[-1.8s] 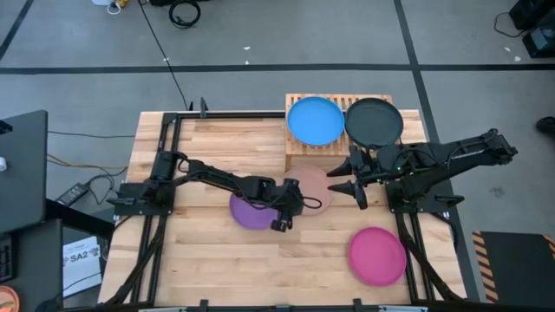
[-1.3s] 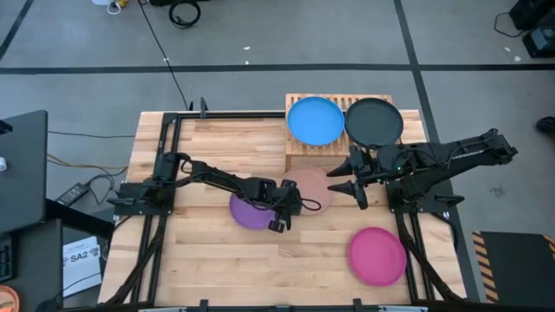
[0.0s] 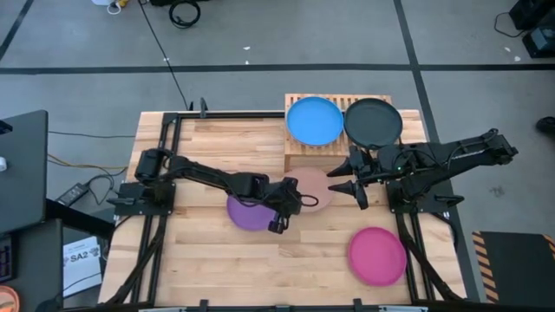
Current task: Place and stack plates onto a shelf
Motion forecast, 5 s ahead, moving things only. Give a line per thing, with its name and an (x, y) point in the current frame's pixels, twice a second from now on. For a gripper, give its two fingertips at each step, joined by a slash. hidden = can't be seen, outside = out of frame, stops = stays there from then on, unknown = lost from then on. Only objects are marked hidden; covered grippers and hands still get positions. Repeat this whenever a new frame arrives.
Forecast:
light pink plate: (307, 190) (298, 186) (294, 174) (293, 139) (306, 120) (314, 110) (315, 112) (315, 113) (314, 117) stops
robot's left gripper: (299, 211)/(299, 212) (289, 209)/(288, 209) (281, 197)/(281, 198) (283, 166)/(283, 167) (298, 136)/(298, 137) (308, 139)/(308, 140) (308, 138)/(308, 139) (308, 138)/(308, 139) (308, 136)/(308, 141) (308, 133)/(308, 144) (310, 139)/(310, 150)

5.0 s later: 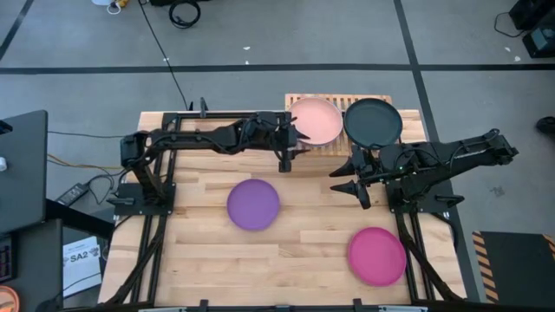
purple plate: (253, 205) (253, 205) (253, 205) (253, 205) (253, 205) (254, 205) (254, 206) (255, 208) (259, 211) (267, 216) (274, 218)
robot's left gripper: (310, 139)/(310, 150) (313, 160)/(312, 171) (295, 182)/(293, 192) (258, 177)/(257, 187) (251, 169)/(251, 177) (245, 176)/(246, 184) (245, 181)/(246, 186) (247, 184)/(247, 185) (255, 188)/(255, 188) (266, 192)/(266, 192) (275, 190)/(275, 190)

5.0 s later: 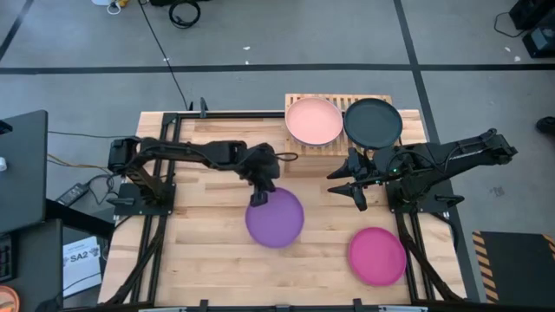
purple plate: (274, 218) (283, 199) (293, 164) (302, 130) (307, 108) (310, 107) (313, 114) (313, 116) stops
robot's left gripper: (275, 190)/(275, 190) (282, 171)/(282, 171) (284, 140)/(284, 140) (286, 104)/(286, 104) (286, 85)/(286, 85) (290, 90)/(290, 90) (294, 96)/(294, 97) (293, 97)/(294, 98) stops

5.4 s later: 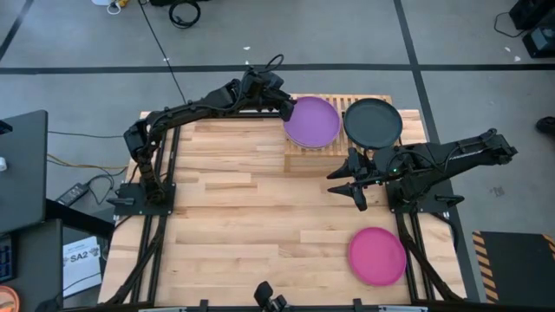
magenta plate: (377, 257) (377, 257) (377, 257) (377, 257) (377, 257) (377, 257) (377, 257) (374, 258) (363, 257) (342, 246) (326, 230)
robot's left gripper: (290, 97)/(296, 102) (290, 97)/(296, 102) (290, 97)/(296, 102) (290, 97)/(296, 102) (290, 97)/(296, 102) (290, 97)/(296, 102) (290, 97)/(296, 102) (290, 97)/(296, 102) (290, 97)/(296, 102) (277, 115)/(281, 123) (264, 147)/(266, 157)
robot's right gripper: (328, 190)/(327, 179) (328, 191)/(327, 180) (334, 209)/(331, 198) (346, 235)/(343, 225) (355, 240)/(351, 230) (359, 236)/(356, 227) (363, 236)/(360, 228) (362, 233)/(361, 230) (358, 231)/(358, 231) (342, 220)/(342, 220) (334, 206)/(334, 206)

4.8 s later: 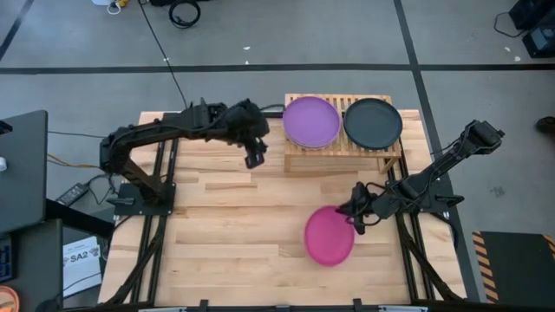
magenta plate: (330, 236) (321, 222) (316, 210) (301, 187) (291, 177) (291, 170) (294, 152) (304, 117) (359, 72) (395, 54) (396, 64)
robot's left gripper: (265, 136)/(267, 146) (261, 158)/(263, 168) (249, 176)/(252, 186) (259, 201)/(263, 211) (260, 182)/(266, 191) (256, 167)/(264, 174) (257, 165)/(264, 172) (257, 165)/(264, 172) (257, 165)/(264, 173) (257, 165)/(264, 173) (256, 161)/(264, 168)
robot's right gripper: (336, 210)/(336, 210) (332, 197)/(332, 197) (331, 185)/(331, 185) (322, 168)/(322, 168) (315, 162)/(315, 162) (314, 159)/(314, 159) (318, 146)/(318, 146) (333, 107)/(333, 106) (393, 66)/(393, 66) (430, 55)/(430, 55) (449, 33)/(449, 33)

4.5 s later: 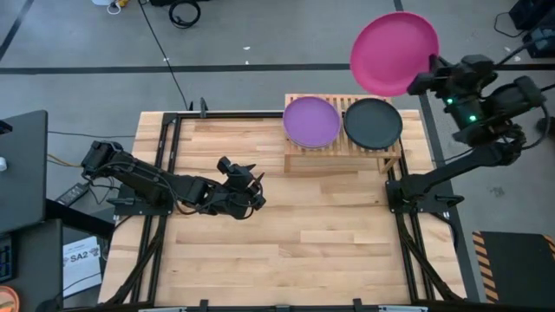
magenta plate: (395, 54) (396, 64) (397, 73) (398, 83) (390, 111) (365, 101) (335, 82) (325, 78) (347, 96) (369, 115) (372, 118)
robot's right gripper: (430, 55)/(430, 55) (449, 33)/(449, 33) (435, 49)/(435, 49) (421, 71)/(421, 71) (412, 91)/(412, 91) (412, 82)/(412, 82) (378, 62)/(378, 62) (334, 63)/(334, 63) (353, 78)/(353, 78) (390, 93)/(390, 93) (391, 98)/(391, 97)

